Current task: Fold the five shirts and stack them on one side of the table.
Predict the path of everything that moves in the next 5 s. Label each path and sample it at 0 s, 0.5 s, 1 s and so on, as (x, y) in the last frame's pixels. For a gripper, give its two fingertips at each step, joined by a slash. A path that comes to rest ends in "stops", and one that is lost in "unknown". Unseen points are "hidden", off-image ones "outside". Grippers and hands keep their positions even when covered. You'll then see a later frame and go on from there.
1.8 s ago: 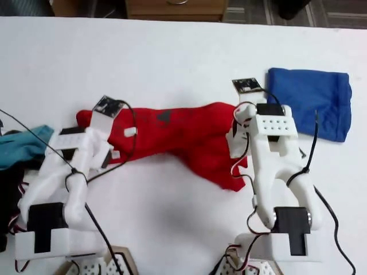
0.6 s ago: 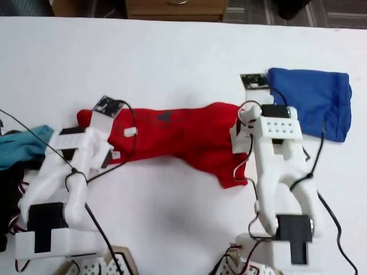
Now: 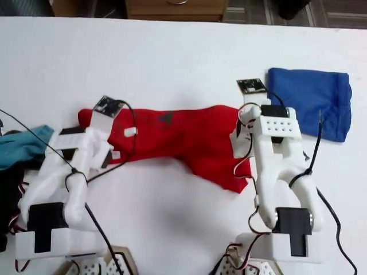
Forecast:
right gripper: (247, 151)/(252, 151) (246, 156)/(251, 155) (245, 161)/(250, 159) (239, 166)/(244, 165) (227, 174)/(232, 172) (215, 181)/(220, 178) (213, 184)/(218, 181) (217, 185)/(222, 181) (221, 186)/(226, 181) (228, 182)/(233, 178) (241, 173)/(246, 169)

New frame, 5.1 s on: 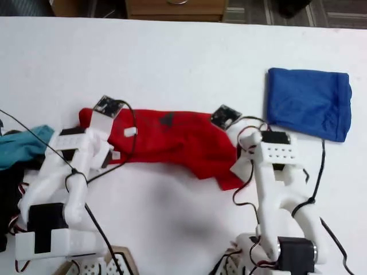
red shirt: (175, 144) (175, 144) (175, 144) (175, 144) (178, 141) (182, 135) (185, 127) (188, 120) (190, 137) (190, 153) (189, 165)
left gripper: (102, 159)/(97, 156) (102, 159)/(97, 156) (102, 159)/(97, 156) (102, 159)/(97, 156) (98, 139)/(94, 137) (86, 117)/(81, 114) (70, 101)/(64, 97) (54, 85)/(46, 80) (40, 91)/(32, 87) (29, 96)/(21, 93) (21, 98)/(13, 94)
right gripper: (246, 169)/(250, 166) (250, 165)/(254, 161) (248, 165)/(252, 162) (250, 162)/(254, 158) (258, 133)/(262, 129) (274, 102)/(280, 97) (297, 79)/(303, 70) (319, 56)/(326, 44) (342, 86)/(352, 79) (351, 113)/(362, 107) (351, 128)/(362, 121)

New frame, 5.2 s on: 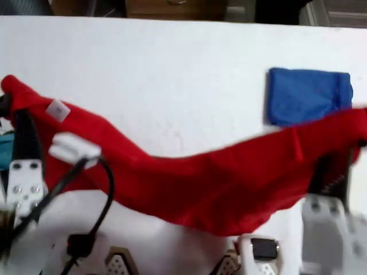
red shirt: (189, 170) (184, 133) (180, 106) (181, 114) (184, 128) (181, 160) (181, 167) (169, 131) (167, 124) (166, 127) (165, 131)
left gripper: (18, 98)/(9, 95) (58, 73)/(51, 70) (90, 55)/(85, 52) (89, 65)/(83, 62) (59, 91)/(53, 88) (18, 116)/(10, 113) (30, 117)/(23, 114) (56, 87)/(50, 84) (77, 65)/(72, 63) (83, 70)/(78, 68) (88, 75)/(83, 73)
right gripper: (351, 135)/(362, 126) (308, 83)/(317, 77) (274, 43)/(280, 39) (279, 52)/(285, 47) (304, 73)/(312, 65) (337, 132)/(345, 122) (325, 121)/(336, 111) (278, 46)/(285, 36) (266, 46)/(272, 42) (261, 55)/(267, 51) (256, 64)/(261, 61)

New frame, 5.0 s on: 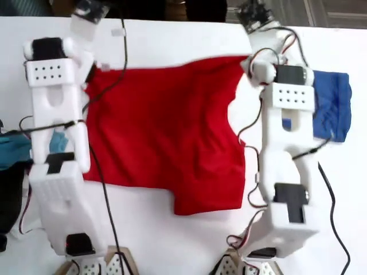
red shirt: (165, 131) (167, 143) (168, 147) (168, 151) (169, 155) (169, 157) (167, 157) (166, 157) (165, 157) (166, 152) (167, 150)
left gripper: (88, 75)/(83, 73) (93, 102)/(89, 100) (89, 116)/(85, 114) (89, 141)/(83, 138) (88, 166)/(82, 163) (85, 172)/(77, 168) (80, 150)/(69, 145) (87, 129)/(74, 124) (97, 132)/(86, 127) (94, 124)/(85, 120) (100, 113)/(90, 109)
right gripper: (256, 64)/(261, 61) (250, 91)/(255, 88) (253, 101)/(257, 98) (253, 138)/(258, 135) (252, 175)/(258, 172) (253, 191)/(261, 186) (256, 174)/(268, 166) (248, 154)/(262, 145) (228, 139)/(240, 132) (230, 128)/(241, 122) (238, 120)/(249, 114)

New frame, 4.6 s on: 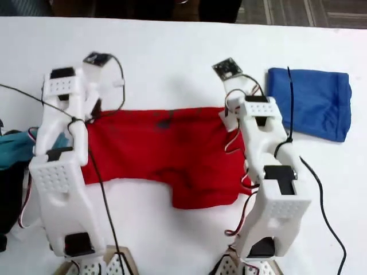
left gripper: (93, 121)/(84, 117) (102, 110)/(92, 106) (97, 140)/(86, 136) (90, 161)/(79, 157) (90, 145)/(79, 141) (94, 126)/(84, 122) (107, 108)/(97, 105) (110, 103)/(100, 101) (106, 115)/(96, 112) (101, 141)/(90, 139) (98, 153)/(87, 151)
right gripper: (232, 125)/(243, 120) (241, 118)/(252, 112) (246, 138)/(257, 132) (246, 163)/(259, 157) (245, 175)/(258, 169) (246, 175)/(258, 169) (245, 181)/(257, 175) (242, 189)/(253, 182) (224, 198)/(233, 189) (210, 203)/(218, 193) (205, 198)/(213, 188)

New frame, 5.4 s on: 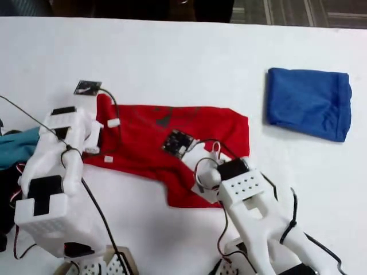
right gripper: (202, 192)/(210, 182) (191, 197)/(198, 187) (193, 195)/(200, 186) (193, 190)/(199, 183) (191, 184)/(195, 179) (191, 181)/(195, 177) (193, 180)/(196, 176) (191, 195)/(195, 190) (194, 208)/(197, 203) (207, 187)/(210, 183) (224, 154)/(228, 150)

